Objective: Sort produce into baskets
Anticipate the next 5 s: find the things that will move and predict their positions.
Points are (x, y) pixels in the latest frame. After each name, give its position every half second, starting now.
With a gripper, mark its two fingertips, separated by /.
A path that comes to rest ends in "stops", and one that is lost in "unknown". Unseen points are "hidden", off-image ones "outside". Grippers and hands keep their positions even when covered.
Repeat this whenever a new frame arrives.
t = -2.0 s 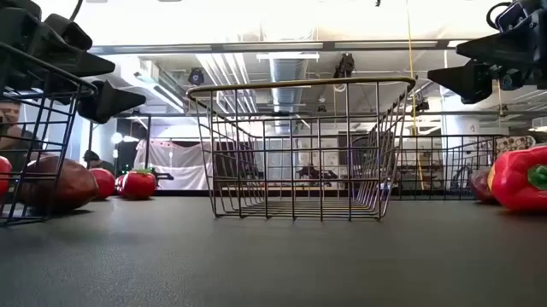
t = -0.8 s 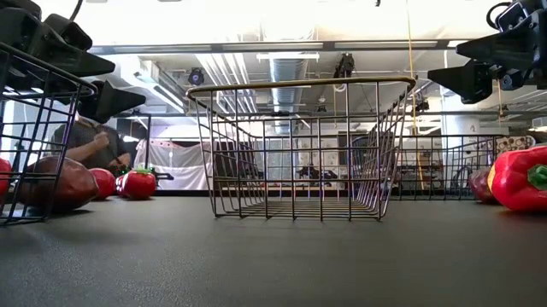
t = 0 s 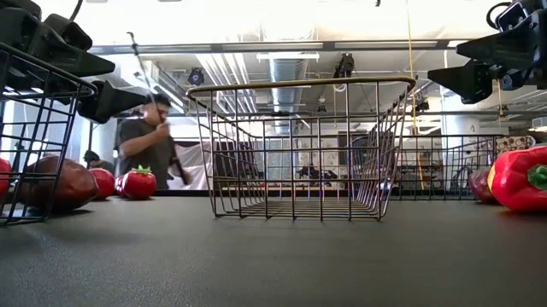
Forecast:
red bell pepper: (525, 179) (526, 179) (532, 177) (534, 178) (534, 178) (534, 178) (533, 178) (533, 178) (535, 179) (536, 166) (495, 99)
right gripper: (456, 49)/(427, 74) (453, 15)/(429, 69) (437, 72)/(428, 135) (445, 70)/(462, 107) (479, 81)/(498, 105) (520, 95)/(533, 109) (533, 114)/(545, 122) (528, 137)/(545, 140) (525, 160)/(544, 159) (524, 166)/(543, 159) (469, 96)/(504, 90)

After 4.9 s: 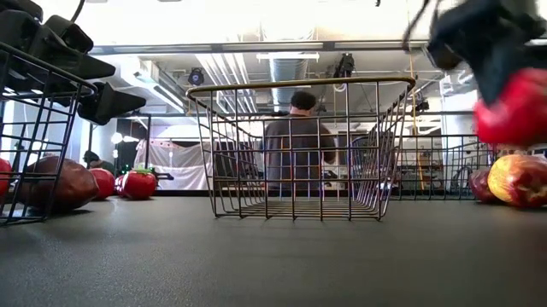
red bell pepper: (515, 108) (428, 83) (401, 140) (395, 177) (390, 181) stops
right gripper: (489, 105)/(526, 101) (408, 78)/(436, 72) (390, 129)/(416, 130) (378, 161)/(408, 161) (375, 138)/(414, 142) (407, 36)/(439, 52) outside outside outside outside outside

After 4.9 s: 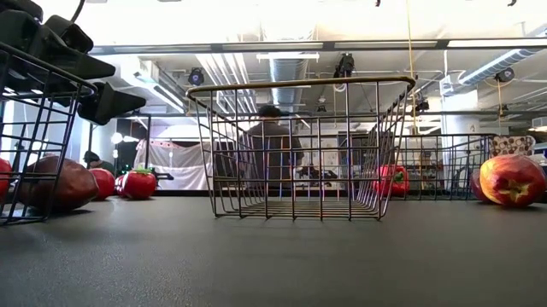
red bell pepper: hidden hidden (497, 67) (413, 90) (418, 136) (413, 179) stops
red and yellow mango: (513, 180) (513, 180) (513, 180) (513, 180) (513, 180) (513, 180) (513, 180) (513, 180) (513, 180) (513, 180) (495, 181)
right gripper: outside outside (500, 53)/(513, 53) (400, 91)/(430, 92) (404, 137)/(432, 134) (399, 157)/(428, 155) (423, 119)/(448, 122) (448, 81)/(468, 89) (522, 140)/(516, 139) (532, 171)/(518, 166) (528, 192)/(508, 183)

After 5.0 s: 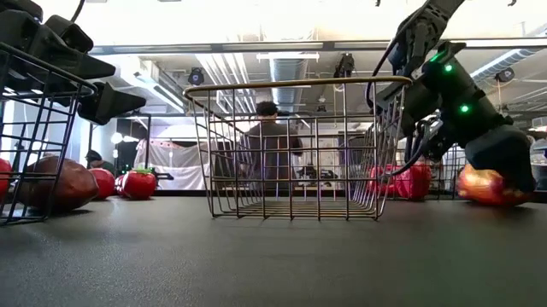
red and yellow mango: (495, 181) (485, 180) (475, 180) (468, 180) (469, 180) (468, 180) (470, 166) (429, 99) (338, 63) (300, 108) (291, 147)
right gripper: (528, 192)/(508, 183) (518, 168)/(502, 161) (508, 144)/(495, 138) (495, 130)/(488, 125) (472, 160)/(475, 154) (459, 188)/(467, 179) (462, 187)/(469, 177) (415, 106)/(434, 103) (317, 58)/(355, 65) (279, 110)/(319, 112) (284, 137)/(316, 132)

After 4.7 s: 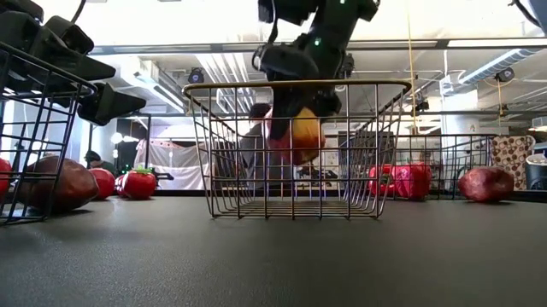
red bell pepper: (411, 181) (411, 181) (411, 181) (411, 181) (411, 181) (411, 181) (411, 180) (410, 180) (401, 181) (387, 183) (384, 183)
red and yellow mango: (295, 135) (289, 155) (283, 175) stops
dark red potato: (486, 185) (486, 185) (486, 185) (486, 185) (486, 185) (486, 185) (486, 185) (486, 185) (444, 148) (376, 85) (315, 92)
bronze wire basket: (296, 148) (296, 148) (296, 148) (296, 148) (296, 148) (296, 148) (296, 148) (296, 148) (292, 148) (285, 148) (284, 148)
black wire basket: (419, 166) (419, 166) (419, 166) (419, 166) (419, 166) (418, 166) (416, 166) (414, 166) (410, 166) (406, 166) (405, 166)
right gripper: (275, 142)/(313, 136) (290, 134)/(319, 129) (305, 126)/(324, 122) (357, 96)/(379, 91) (445, 118)/(473, 107) (473, 167)/(506, 152) (472, 178)/(503, 164) (471, 188)/(501, 176) (432, 153)/(456, 146) (368, 90)/(384, 87) (311, 101)/(323, 97)

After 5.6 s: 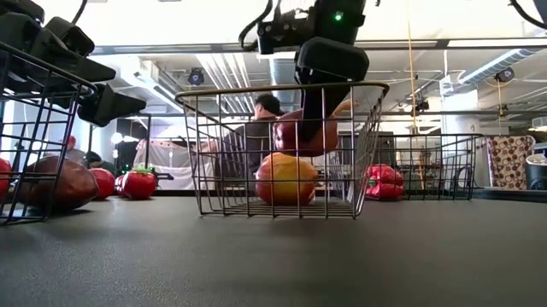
dark red potato: (306, 133) (309, 183) stops
right gripper: (306, 143)/(315, 136) (298, 147)/(308, 144) (343, 44)/(349, 41) outside (514, 27)/(534, 32) outside outside outside outside outside outside

